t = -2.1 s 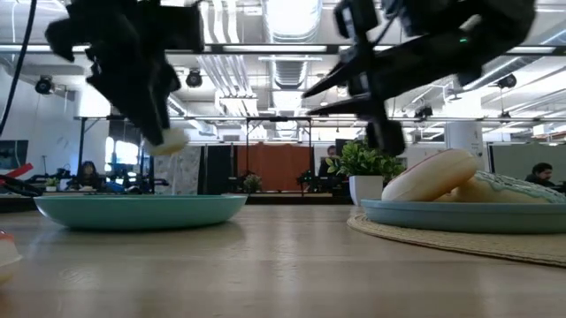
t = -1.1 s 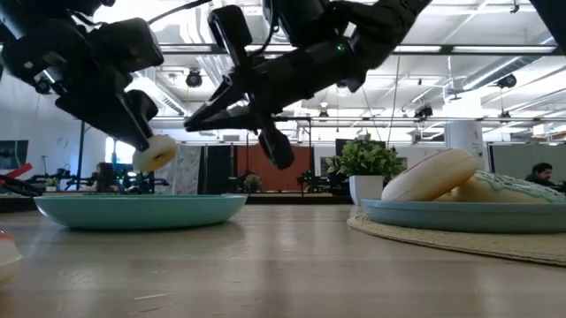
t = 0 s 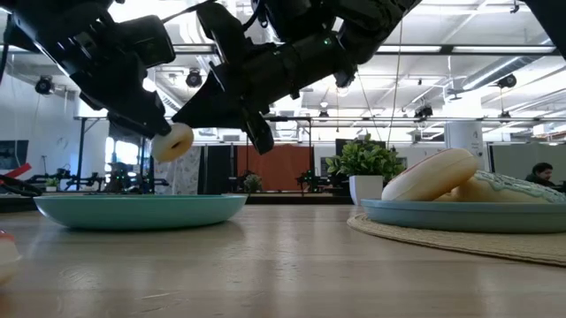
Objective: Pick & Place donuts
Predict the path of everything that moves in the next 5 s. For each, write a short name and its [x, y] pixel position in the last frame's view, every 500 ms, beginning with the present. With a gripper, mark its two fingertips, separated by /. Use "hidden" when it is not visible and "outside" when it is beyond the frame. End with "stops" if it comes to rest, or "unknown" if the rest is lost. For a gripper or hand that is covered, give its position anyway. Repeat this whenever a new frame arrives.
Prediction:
small red-iced donut: hidden hidden hidden hidden hidden hidden hidden hidden [51, 157] [106, 176] [162, 195]
robot's left gripper: [177, 140]/[171, 131] [171, 151]/[164, 145] [132, 161]/[122, 151] outside outside outside outside outside [152, 136]/[152, 136] [171, 200]/[172, 200] [176, 178]/[182, 176]
robot's right gripper: [174, 122]/[174, 122] [191, 152]/[191, 152] [202, 127]/[202, 127] [278, 134]/[278, 134] [314, 140]/[319, 144] [326, 143]/[330, 148] [327, 145]/[329, 148] [327, 121]/[330, 124] [353, 106]/[357, 110] [351, 95]/[356, 101] [353, 97]/[357, 102]

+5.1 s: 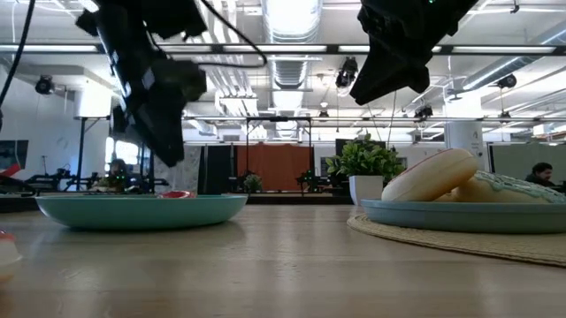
small red-iced donut: [3, 258] [3, 258] [2, 253] [9, 229] [52, 215] [182, 162] [206, 182] hidden hidden hidden hidden
robot's left gripper: [176, 165]/[181, 161] [81, 79]/[64, 51] outside outside [46, 254]/[45, 254] [214, 121]/[214, 121] [209, 189]/[210, 189] [203, 181]/[211, 179] [231, 78]/[236, 62] [218, 26]/[216, 2] [170, 47]/[163, 25]
robot's right gripper: [353, 97]/[357, 102] [357, 102]/[361, 107] [359, 102]/[361, 107] [359, 103]/[361, 106] [360, 102]/[362, 106] [361, 102]/[362, 106] [364, 98]/[366, 102] [364, 98]/[366, 101] [370, 51]/[370, 56] [411, 26]/[412, 31] [412, 31]/[413, 35]

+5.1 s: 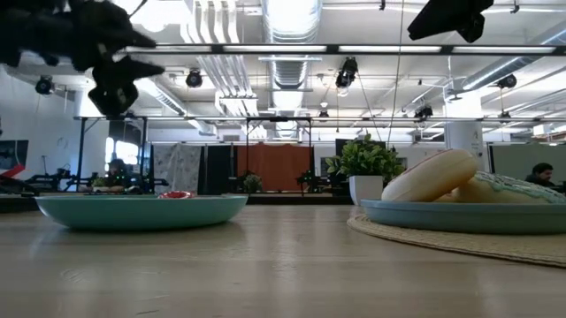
robot's left gripper: [163, 60]/[157, 41] [133, 90]/[124, 70] [140, 115]/[136, 101] [140, 116]/[136, 102] [149, 95]/[147, 82] [148, 94]/[143, 88] [145, 87]/[138, 78] [145, 97]/[139, 88] stops
robot's right gripper: [410, 32]/[411, 36] [406, 38]/[408, 42] [406, 38]/[408, 41] [406, 38]/[408, 42] [406, 38]/[408, 41] [406, 38]/[408, 42] [406, 38]/[408, 42] [406, 38]/[408, 41] [403, 33]/[404, 37] [378, 3]/[379, 8] [398, 51]/[399, 57]

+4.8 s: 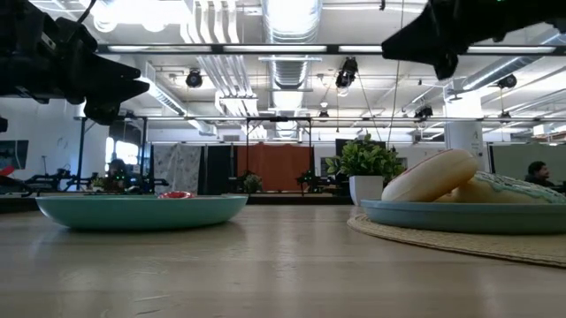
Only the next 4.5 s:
robot's right gripper: [380, 44]/[381, 49] [423, 59]/[423, 65] [438, 48]/[435, 54] [445, 76]/[442, 80] [451, 71]/[447, 75] stops

